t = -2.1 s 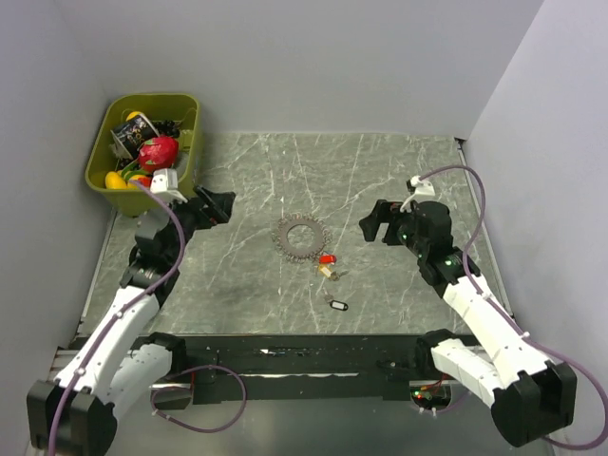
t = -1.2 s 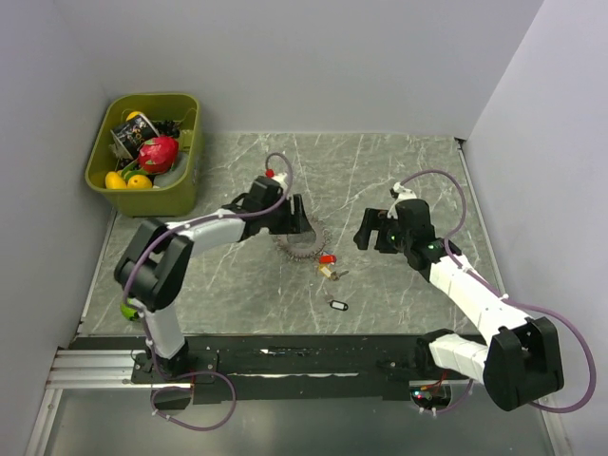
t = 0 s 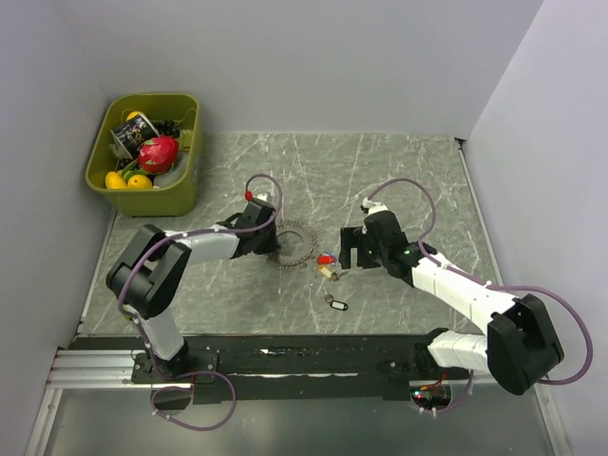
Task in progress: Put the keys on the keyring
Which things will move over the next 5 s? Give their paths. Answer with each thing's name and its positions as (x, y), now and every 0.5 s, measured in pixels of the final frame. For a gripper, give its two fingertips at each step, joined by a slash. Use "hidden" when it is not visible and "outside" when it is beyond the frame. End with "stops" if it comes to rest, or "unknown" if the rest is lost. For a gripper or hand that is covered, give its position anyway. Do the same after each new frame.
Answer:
metal disc with keyrings: (292, 243) (278, 251) (280, 251) (282, 251) (285, 252) (285, 252) (289, 250) (292, 254) stops
key with red tag: (324, 260) (314, 264) (311, 269) (305, 277) (298, 286) (297, 287) (296, 287) (281, 287) stops
key with blue tag: (324, 256) (317, 252) (315, 256) (312, 265) (308, 274) (308, 275) (308, 276) (299, 282) (295, 286) stops
robot's left gripper: (277, 248)/(277, 248) (251, 239)/(269, 234) (249, 264)/(261, 257) (260, 243)/(267, 239) (255, 237)/(270, 232) (251, 260)/(265, 254) (264, 258)/(269, 256) (270, 241)/(274, 239) (253, 240)/(267, 237) (249, 264)/(256, 262) (260, 266)/(266, 264)
robot's right gripper: (341, 259)/(369, 256) (324, 250)/(351, 245) (300, 238)/(313, 235) (305, 257)/(310, 256) (297, 257)/(305, 256) (301, 249)/(312, 248) (308, 251)/(311, 250) (306, 269)/(308, 268) (299, 262)/(316, 261) (299, 258)/(318, 256) (301, 258)/(320, 255)

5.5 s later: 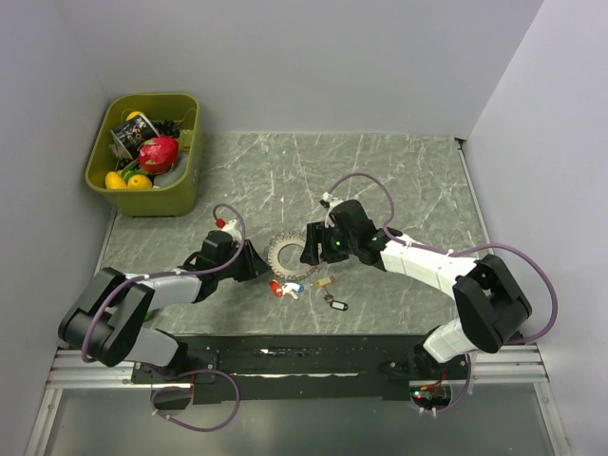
metal disc with keyrings: (292, 256) (292, 256) (287, 252) (278, 243) (269, 242) (269, 247) (274, 254) (284, 261) (290, 267) (289, 269) (285, 276)
key with red tag: (277, 289) (277, 289) (272, 280) (266, 261) (265, 247) (267, 251) (271, 258) (278, 265) (283, 270) (283, 271) (281, 276)
key with blue tag: (294, 287) (294, 287) (288, 279) (280, 261) (277, 248) (280, 256) (286, 266) (292, 275) (297, 281) (298, 281) (291, 292)
robot's left gripper: (265, 269)/(270, 268) (267, 271)/(271, 270) (270, 263)/(270, 263) (261, 252)/(261, 252) (257, 232)/(257, 232) (260, 228)/(260, 228) (270, 237)/(270, 237) (279, 244)/(279, 244) (281, 247)/(281, 247) (281, 251)/(281, 251) (281, 254)/(281, 254)
robot's right gripper: (301, 259)/(320, 256) (301, 261)/(319, 257) (296, 262)/(315, 258) (295, 261)/(314, 256) (294, 249)/(312, 243) (295, 238)/(314, 229) (293, 235)/(302, 218) (286, 250)/(286, 242) (285, 254)/(285, 246) (286, 258)/(286, 241) (287, 260)/(285, 243)

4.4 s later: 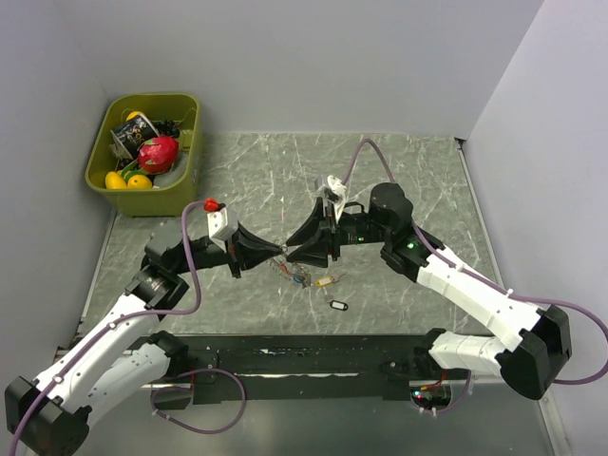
metal disc with keyrings: (290, 268) (286, 275) (282, 278) (281, 273) (281, 269) (284, 271) (286, 266) (285, 262) stops
key with blue tag: (299, 279) (291, 291) (290, 294) (285, 289) (283, 284) (286, 286) (286, 282) (287, 279) stops
robot's left gripper: (281, 250)/(281, 250) (281, 254)/(281, 254) (282, 254)/(282, 254) (281, 250)/(281, 250) (257, 219)/(272, 244) (276, 237)/(277, 239) (279, 246)/(279, 246) (287, 261)/(287, 261) (273, 241)/(273, 241) (282, 240)/(282, 240) (284, 248)/(284, 248)
robot's right gripper: (286, 257)/(286, 242) (287, 260)/(286, 242) (283, 256)/(283, 253) (283, 251)/(283, 251) (286, 245)/(286, 245) (290, 245)/(290, 245) (291, 240)/(291, 240) (291, 238)/(291, 238) stops

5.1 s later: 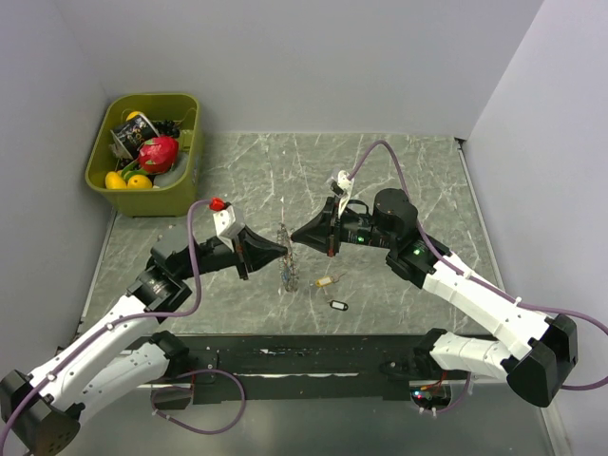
metal disc with keyrings: (287, 258) (291, 264) (295, 274) (297, 279) (297, 279) (295, 275) (295, 273) (287, 279) stops
key with red tag: (286, 261) (292, 271) (294, 283) (297, 284) (295, 283) (291, 280) (293, 279) (278, 287) (282, 288) stops
key with blue tag: (287, 277) (291, 284) (297, 295) (301, 298) (300, 297) (296, 295) (300, 294) (283, 300) (287, 301) stops
robot's left gripper: (286, 250)/(286, 250) (274, 239)/(281, 262) (282, 253)/(284, 265) (289, 254)/(290, 262) (292, 252)/(293, 258) (294, 253)/(294, 255) (288, 255)/(288, 255) (283, 263)/(283, 263) stops
robot's right gripper: (291, 235)/(291, 235) (294, 240)/(294, 240) (299, 254)/(299, 254) (299, 256)/(299, 256) (296, 256)/(296, 256) (296, 255)/(296, 255) (300, 261)/(302, 236) (300, 253)/(300, 249) (302, 261)/(302, 260) (297, 266)/(297, 266) (292, 262)/(292, 262)

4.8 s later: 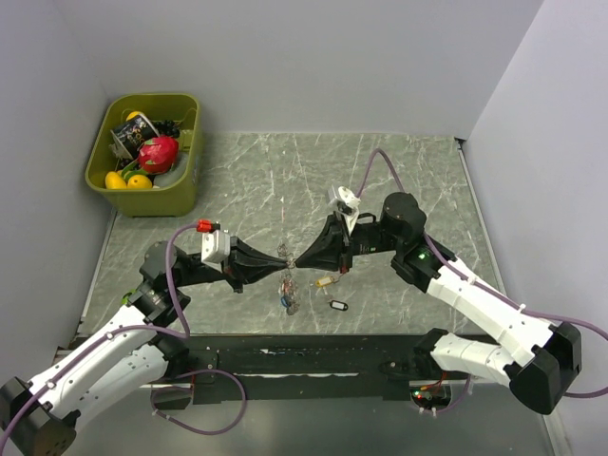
metal disc with keyrings: (288, 278) (295, 282) (293, 282) (287, 280) (282, 274) (277, 266) (263, 255) stops
key with red tag: (283, 289) (290, 290) (288, 288) (280, 285) (273, 278) (270, 270) (271, 259) (262, 263) (265, 265) stops
key with blue tag: (285, 301) (297, 299) (299, 300) (286, 298) (273, 292) (273, 282) (276, 267) (268, 274) (269, 275) (275, 273) (271, 277)
key with black tag: (337, 304) (337, 304) (337, 304) (337, 304) (337, 304) (337, 304) (337, 304) (337, 304) (337, 305) (336, 307) (324, 295)
robot's left gripper: (286, 263)/(286, 263) (287, 267)/(287, 267) (285, 267)/(285, 267) (282, 261)/(282, 261) (281, 258)/(281, 258) (271, 247)/(271, 247) (260, 238)/(260, 238) stops
robot's right gripper: (295, 263)/(295, 263) (289, 263)/(289, 263) (283, 260)/(283, 260) (293, 258)/(295, 243) (299, 267)/(302, 244) (317, 268)/(326, 260) (327, 284)/(338, 280) (327, 294)/(335, 291) (329, 299)/(335, 297) (329, 300)/(329, 300) (328, 281)/(328, 281)

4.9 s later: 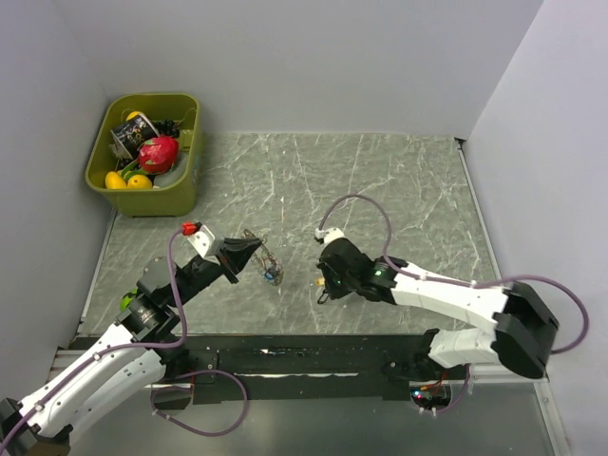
metal disc with keyrings: (263, 257) (271, 265) (278, 274) (282, 278) (281, 275) stops
key with red tag: (267, 265) (269, 273) (272, 281) stops
key with blue tag: (270, 276) (274, 284) (276, 294) (275, 297) (278, 295) (282, 292) (280, 294) (277, 294) (279, 295) (280, 294) (282, 291)
key with black tag: (324, 296) (325, 291) (328, 290) (325, 293) (309, 282) (292, 269) (290, 265) (287, 265) (287, 265) (285, 263) (285, 261)
robot's left gripper: (260, 240)/(260, 240) (263, 247)/(263, 247) (273, 258)/(273, 258) (277, 263)/(277, 263) (278, 256)/(278, 256) stops
robot's right gripper: (327, 287)/(327, 287) (326, 268)/(326, 268) (325, 285)/(325, 285) (324, 288)/(324, 288) (300, 272)/(300, 272) (289, 260)/(289, 260) (287, 255)/(287, 255) (283, 255)/(283, 255) (280, 254)/(280, 254) (280, 252)/(280, 252) (283, 249)/(283, 249)

